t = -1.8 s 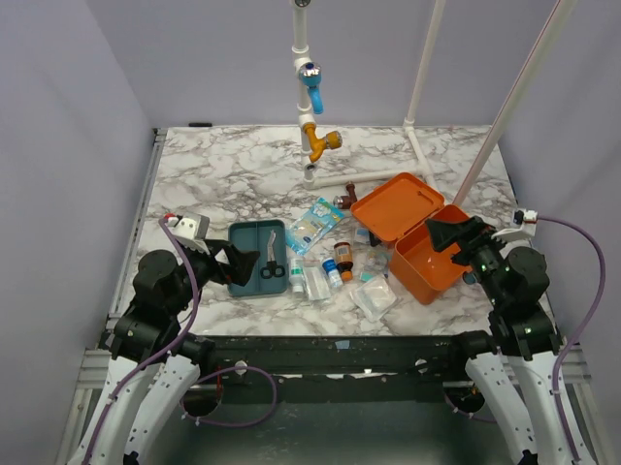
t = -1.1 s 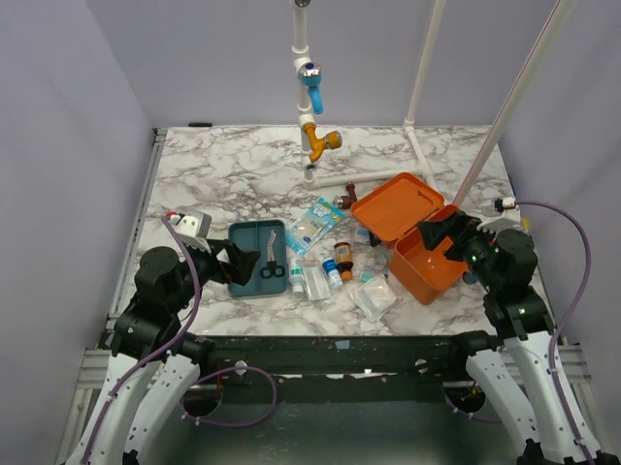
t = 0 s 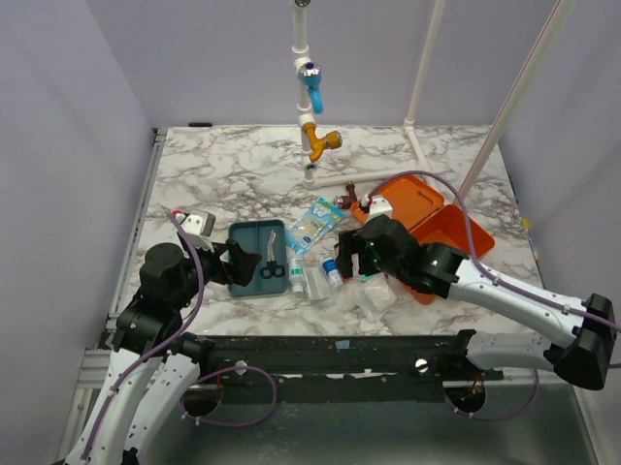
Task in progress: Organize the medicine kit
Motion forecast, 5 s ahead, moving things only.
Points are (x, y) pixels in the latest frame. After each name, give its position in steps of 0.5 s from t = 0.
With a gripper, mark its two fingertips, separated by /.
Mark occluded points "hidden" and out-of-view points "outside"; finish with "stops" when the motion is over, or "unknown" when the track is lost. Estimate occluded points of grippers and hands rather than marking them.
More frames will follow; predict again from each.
brown medicine bottle: (343, 261) (343, 261) (343, 261) (343, 261) (342, 262) (361, 254) (374, 249) hidden hidden hidden hidden
robot's right gripper: (338, 259)/(367, 252) (332, 252)/(359, 250) (329, 251)/(352, 250) (331, 249)/(352, 250) (334, 253)/(347, 254) (339, 239)/(353, 238) (375, 233)/(389, 229) (408, 222)/(422, 215) (424, 243)/(436, 234) (419, 254)/(430, 245) (417, 257)/(428, 248)

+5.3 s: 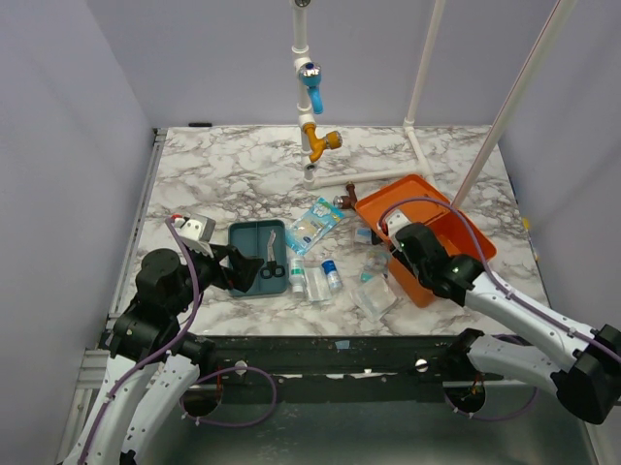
robot's right gripper: (416, 256)/(427, 247) (414, 259)/(424, 250) (411, 251)/(424, 241) (408, 242)/(425, 230) (393, 214)/(419, 201) (352, 231)/(376, 221) (331, 273)/(352, 265) (303, 290)/(324, 284) (304, 291)/(316, 288) (306, 291)/(306, 291) (302, 281)/(302, 281)

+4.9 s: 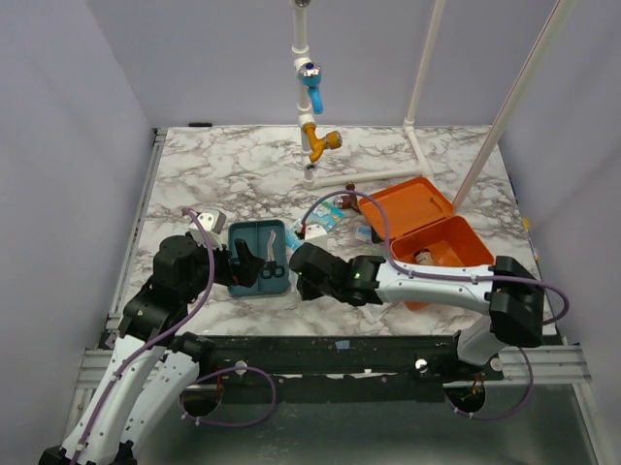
robot's right gripper: (299, 285)/(299, 285) (335, 260)/(335, 260) (404, 220)/(404, 220) (428, 230)/(428, 230) (434, 251)/(434, 251) (433, 245)/(444, 254) (427, 217)/(444, 226) (414, 223)/(431, 232) (409, 228)/(427, 237) (405, 227)/(415, 234) (405, 225)/(420, 236)

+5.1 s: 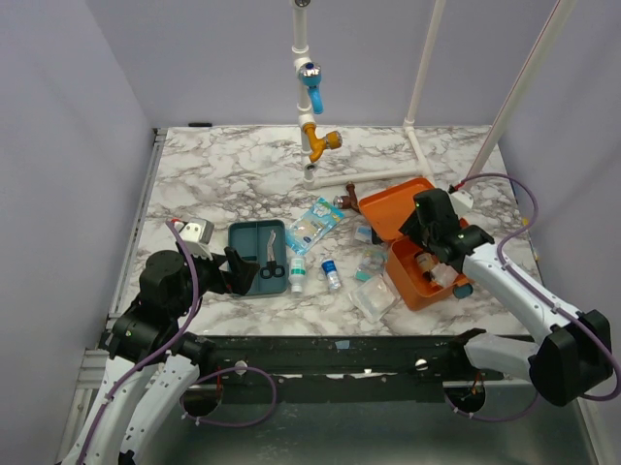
orange medicine box with lid: (425, 242) (415, 235) (410, 237) (381, 241) (341, 241) (326, 237) (348, 234) (378, 224) (389, 214) (387, 206) (386, 206)
brown medicine bottle: (428, 268) (427, 261) hidden hidden hidden hidden hidden hidden hidden (398, 234) (396, 232)
white gauze packet: (375, 297) (375, 299) (376, 301) (368, 307) (361, 311) stops
blue-labelled white roll: (331, 274) (331, 274) (331, 274) (324, 274) (309, 274) (297, 274) stops
white bottle with green label: (297, 276) (297, 276) (297, 276) (297, 276) (288, 276) (279, 276) stops
teal divided tray: (258, 258) (258, 258) (258, 258) (258, 258) (249, 258) (240, 258) stops
black-handled scissors: (272, 257) (272, 257) (272, 257) (272, 257) (263, 257) (255, 257) stops
light blue printed pouch: (313, 225) (313, 225) (313, 225) (313, 225) hidden hidden (295, 213) stops
small blue and white wipes packet: (367, 235) hidden hidden hidden hidden hidden hidden (304, 235) stops
clear bag with teal strip: (372, 264) (374, 270) (373, 273) (353, 274) (323, 272) (305, 270) stops
robot's right gripper: (406, 225)/(421, 236) (409, 233)/(409, 233) (405, 235)/(405, 235) (381, 243)/(381, 243) (330, 240)/(330, 240) (321, 236)/(321, 236) (349, 233)/(349, 233) (378, 222)/(378, 222) (387, 209)/(387, 209) (375, 191)/(380, 201) (376, 180)/(390, 196)

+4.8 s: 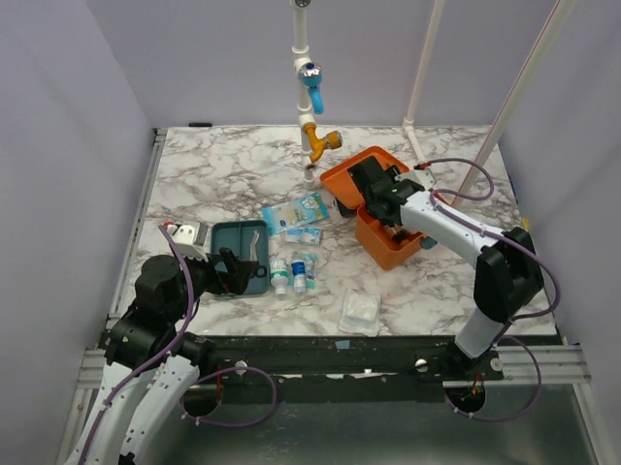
white gauze packet: (360, 312) (360, 312) (360, 312) (360, 312) (361, 302) (363, 277) (365, 253) (381, 224) (394, 213) (396, 219) hidden
robot's left gripper: (220, 256)/(253, 261) (222, 256)/(254, 261) (223, 256)/(256, 261) (223, 256)/(256, 261) (223, 256)/(256, 261) (223, 256)/(256, 261) (223, 256)/(256, 261) (223, 256)/(256, 261) (222, 256)/(255, 261) (224, 256)/(257, 261) (234, 258)/(266, 256)
robot's right gripper: (375, 186)/(384, 201) (372, 188)/(392, 198) (360, 261)/(381, 262) (355, 298)/(373, 297) (357, 303)/(372, 304) (363, 300)/(363, 300) (358, 259)/(358, 259) (399, 212)/(399, 212) (407, 207)/(407, 207) (397, 198)/(410, 206) (382, 200)/(400, 205)

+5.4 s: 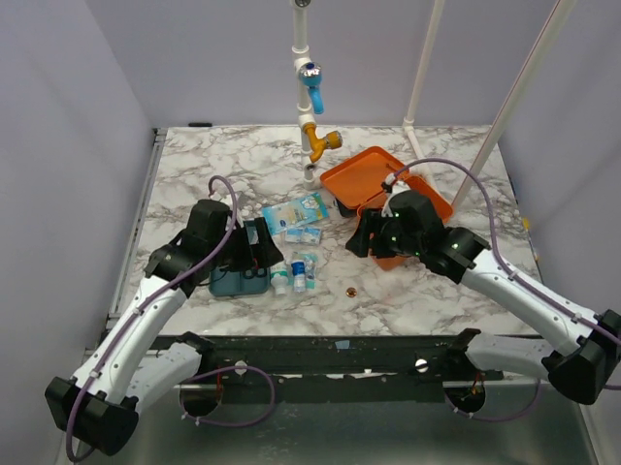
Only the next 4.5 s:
blue-labelled white roll: (299, 275) (299, 275) (299, 276) (300, 277) (315, 259) (349, 226) (391, 207) (406, 216) (417, 228) (420, 232)
robot's left gripper: (251, 260)/(282, 256) (248, 266)/(279, 261) (242, 265)/(274, 265) (240, 266)/(272, 270) (241, 267)/(272, 270) (244, 266)/(275, 268) (248, 262)/(279, 264) (252, 262)/(282, 263) (256, 263)/(286, 261) (262, 262)/(292, 257)
robot's right gripper: (347, 245)/(366, 244) (311, 270)/(332, 267) (292, 270)/(313, 269) (293, 270)/(298, 269) (307, 259)/(307, 259) (349, 215)/(350, 215) (405, 193)/(405, 193) (414, 209)/(414, 209) (410, 202)/(424, 210) (377, 197)/(392, 200)

